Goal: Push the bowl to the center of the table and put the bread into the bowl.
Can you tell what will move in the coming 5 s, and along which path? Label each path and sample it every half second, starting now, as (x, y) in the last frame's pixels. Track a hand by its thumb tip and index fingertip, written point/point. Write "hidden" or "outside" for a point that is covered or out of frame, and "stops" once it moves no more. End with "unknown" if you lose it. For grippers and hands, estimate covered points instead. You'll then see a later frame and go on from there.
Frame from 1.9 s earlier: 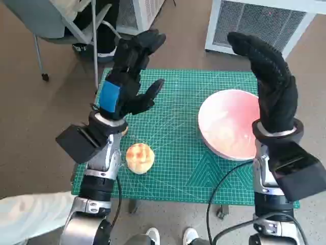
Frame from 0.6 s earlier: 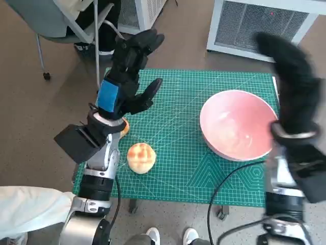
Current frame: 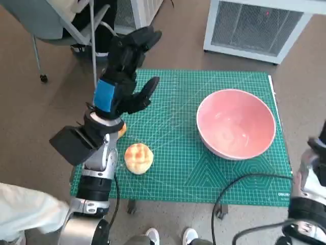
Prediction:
pink bowl: (237, 125) (237, 125) (237, 125) (233, 123) (230, 120) (220, 119) (205, 119) (198, 119) stops
left robot hand: (158, 78)/(160, 33) (155, 79)/(158, 35) (152, 78)/(155, 34) (148, 80)/(150, 36) (143, 81)/(146, 37) (138, 84)/(139, 40) (132, 86)/(131, 44) (127, 86)/(126, 45) (113, 93)/(109, 51) (95, 106)/(89, 64) (93, 123)/(95, 83)
right robot hand: outside outside (324, 113)/(311, 102) (307, 109)/(291, 101) (290, 104)/(271, 100) (274, 99)/(254, 98) (259, 94)/(240, 93) (250, 89)/(231, 90) (262, 70)/(236, 64) (280, 50)/(240, 32) (275, 66)/(219, 33)

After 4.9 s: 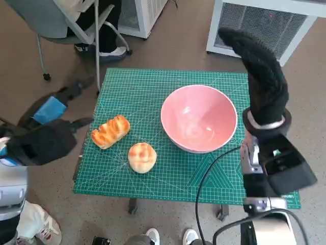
long ridged bread loaf: (108, 133) (108, 133) (108, 133) (108, 133) (108, 130) (107, 127) (110, 113) (121, 83) (150, 64) (184, 87) (189, 114)
left robot hand: (92, 120)/(94, 79) (97, 133)/(100, 96) (103, 139)/(111, 109) (110, 140)/(117, 114) (114, 136)/(118, 111) (116, 132)/(117, 109) (118, 122)/(121, 96) (130, 98)/(132, 66) (157, 85)/(163, 49) (185, 106)/(202, 77) (186, 128)/(212, 103)
right robot hand: (275, 64)/(220, 31) (273, 72)/(216, 40) (272, 73)/(215, 41) (272, 74)/(216, 42) (272, 75)/(217, 42) (272, 76)/(216, 43) (271, 76)/(215, 44) (271, 76)/(215, 44) (275, 76)/(220, 44) (278, 78)/(222, 46) (281, 80)/(225, 47)

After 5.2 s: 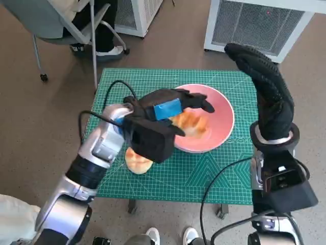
long ridged bread loaf: (188, 123) (189, 117) (190, 121) (192, 122) (192, 117) stops
round bread bun: (140, 158) (140, 158) (140, 158) (140, 158) (140, 158) (140, 158) (140, 158) (136, 158) (127, 153) (134, 127) (146, 102)
left robot hand: (184, 135)/(213, 111) (173, 131)/(204, 94) (146, 137)/(176, 97) (119, 155)/(147, 121) (118, 166)/(145, 135) (124, 169)/(151, 139) (135, 170)/(160, 143) (136, 168)/(154, 152) (129, 162)/(143, 149) (135, 138)/(147, 126) (146, 116)/(157, 104)
right robot hand: (282, 81)/(226, 47) (283, 82)/(228, 48) (285, 84)/(230, 50) (286, 84)/(231, 50) (288, 83)/(233, 49) (288, 83)/(233, 49) (288, 83)/(232, 49) (290, 84)/(233, 49) (288, 84)/(231, 50) stops

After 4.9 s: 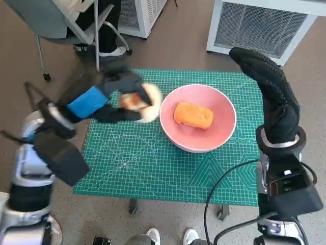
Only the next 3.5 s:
round bread bun: (141, 103) (183, 100) (190, 117) (191, 131) (191, 136) stops
left robot hand: (141, 117)/(151, 104) (182, 114)/(195, 106) (187, 127)/(210, 111) (192, 123)/(219, 88) (192, 104)/(208, 51) (189, 85)/(191, 22) (183, 82)/(186, 19) (177, 79)/(180, 16)
right robot hand: (287, 84)/(231, 51) (286, 84)/(230, 51) (291, 84)/(235, 50) (292, 85)/(237, 50) (295, 81)/(240, 46) (299, 75)/(243, 40) (302, 71)/(244, 33) (304, 68)/(245, 27)

